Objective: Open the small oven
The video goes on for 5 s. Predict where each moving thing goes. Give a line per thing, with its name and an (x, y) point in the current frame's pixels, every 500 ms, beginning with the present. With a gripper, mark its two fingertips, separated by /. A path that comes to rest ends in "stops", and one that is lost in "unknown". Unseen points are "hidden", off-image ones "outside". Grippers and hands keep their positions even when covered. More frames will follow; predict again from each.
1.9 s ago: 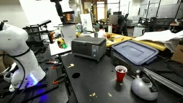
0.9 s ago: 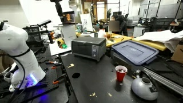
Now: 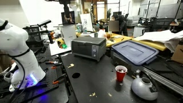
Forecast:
gripper: (70, 23)/(69, 20) (75, 26)/(74, 23) (75, 28)/(75, 26) (75, 31)/(76, 28) (76, 34)/(77, 32) (75, 39)/(77, 37) (74, 41)/(76, 39) (76, 42)/(78, 40) (78, 44)/(81, 41) (78, 45)/(82, 42) (77, 46)/(81, 43)

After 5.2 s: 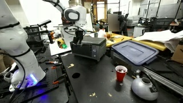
toaster oven door: (80, 50) (79, 53) (77, 58) (77, 60) stops
gripper: (76, 47)/(80, 44) (73, 50)/(77, 47) (71, 50)/(76, 46) (73, 47)/(78, 43) (75, 47)/(78, 44) (78, 52)/(78, 48) (79, 56)/(78, 51) (81, 59)/(79, 55) (87, 55)/(84, 52) (89, 47)/(85, 45) (90, 40)/(84, 39)

